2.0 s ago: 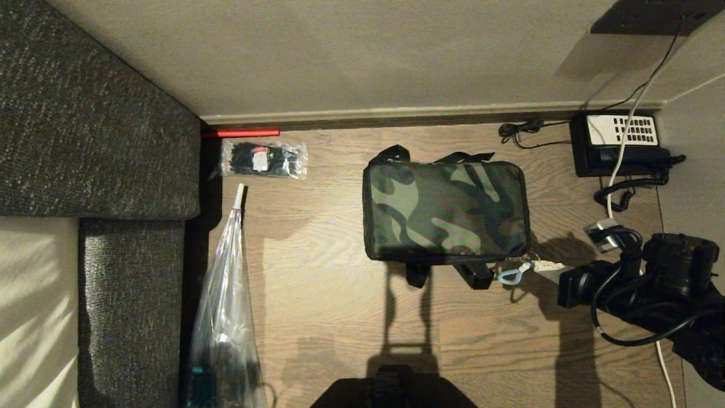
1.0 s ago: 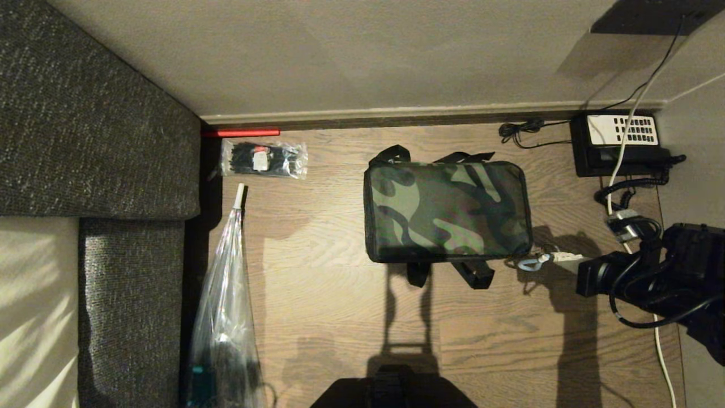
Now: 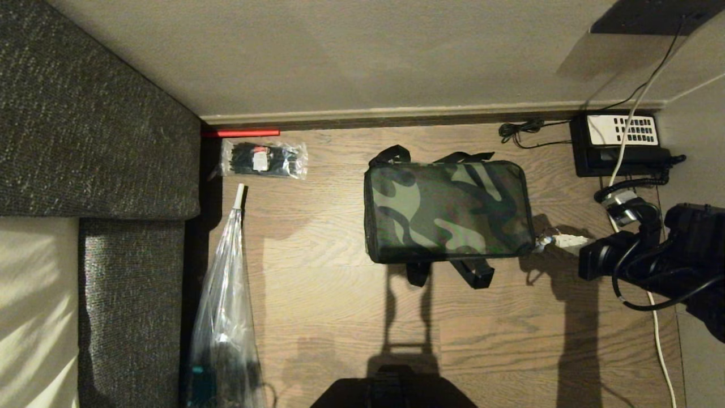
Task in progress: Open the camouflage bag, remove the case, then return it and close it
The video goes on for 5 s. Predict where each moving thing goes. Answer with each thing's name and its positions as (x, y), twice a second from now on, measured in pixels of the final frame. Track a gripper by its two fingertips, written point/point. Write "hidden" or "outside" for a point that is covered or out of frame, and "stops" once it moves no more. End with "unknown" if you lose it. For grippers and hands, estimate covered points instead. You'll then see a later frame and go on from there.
camouflage bag: (449, 213) (450, 213) (450, 213) (449, 213) (448, 213) (447, 213) (448, 212) (452, 206) (455, 200) stops
robot's right gripper: (554, 239)/(555, 239) (552, 228)/(553, 228) (552, 220)/(553, 219) (544, 220)/(545, 220) (544, 218)/(545, 218) (544, 217)/(545, 217) (544, 219)/(545, 218) (544, 218)/(545, 218) (546, 214)/(547, 214) (555, 188)/(555, 188) (555, 183)/(556, 183)

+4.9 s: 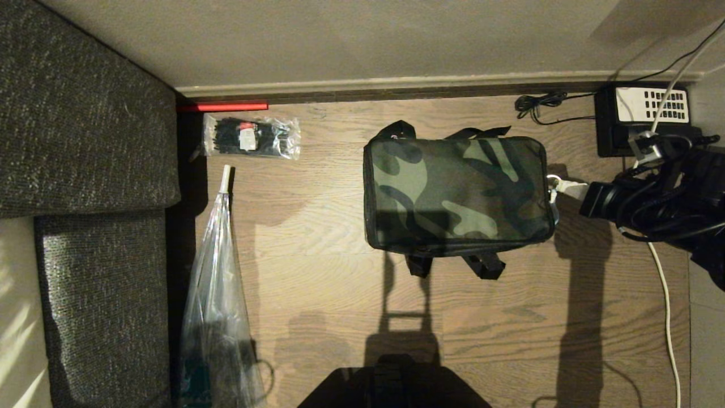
robot's right gripper: (555, 185)/(556, 185) (553, 162)/(554, 162) (545, 155)/(546, 155) (551, 142)/(552, 143) (558, 132)/(559, 132) (561, 112)/(562, 113) (551, 133)/(552, 134) (547, 159)/(548, 159) (539, 211)/(540, 211) (537, 238)/(538, 238) (538, 241)/(545, 241)

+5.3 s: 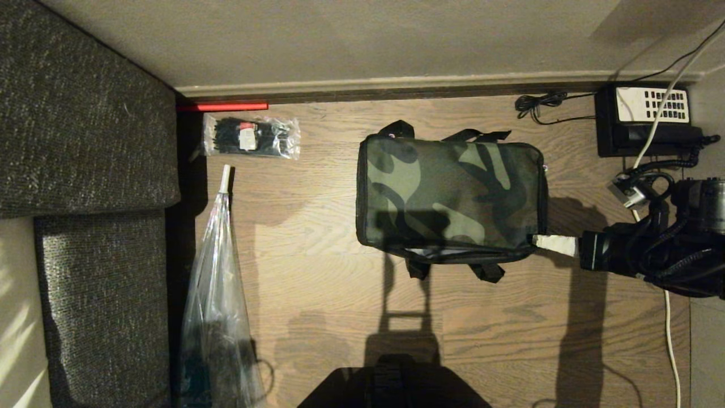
camouflage bag: (452, 201) (451, 201) (449, 198) (451, 194) (458, 191) (467, 189) (467, 188) (465, 189) (462, 190) (463, 169) (466, 141)
robot's right gripper: (531, 241)/(549, 240) (514, 216)/(535, 223) (503, 204)/(524, 216) (517, 147)/(526, 184) (533, 108)/(535, 155) (547, 81)/(545, 131) (549, 75)/(546, 126) (530, 119)/(533, 164) (537, 99)/(529, 156) (561, 59)/(537, 131) (576, 24)/(547, 101)

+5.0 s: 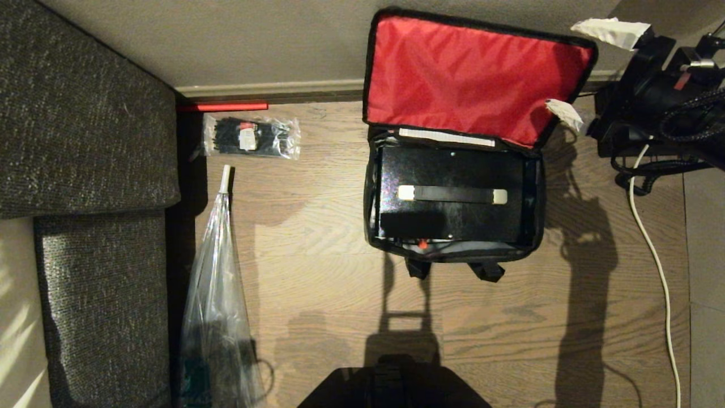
robot's right gripper: (576, 24)/(547, 101) (559, 57)/(541, 123) (562, 100)/(550, 143) (577, 250)/(577, 250) (654, 385)/(655, 384) outside outside outside stops

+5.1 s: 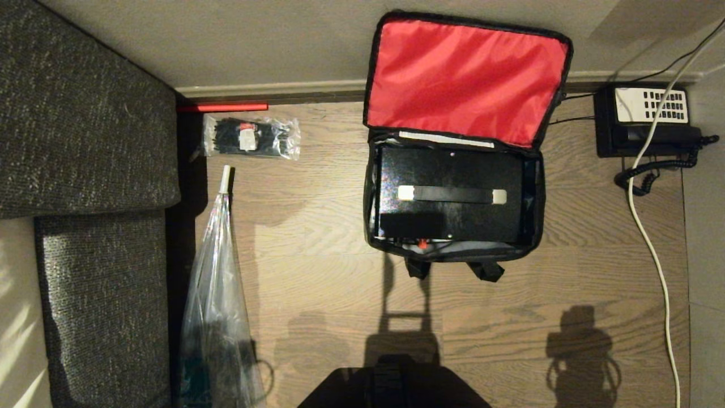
camouflage bag: (462, 142) (462, 142) (457, 151) (447, 170) (438, 190) (431, 210) (427, 229) (424, 247) (421, 263) stops

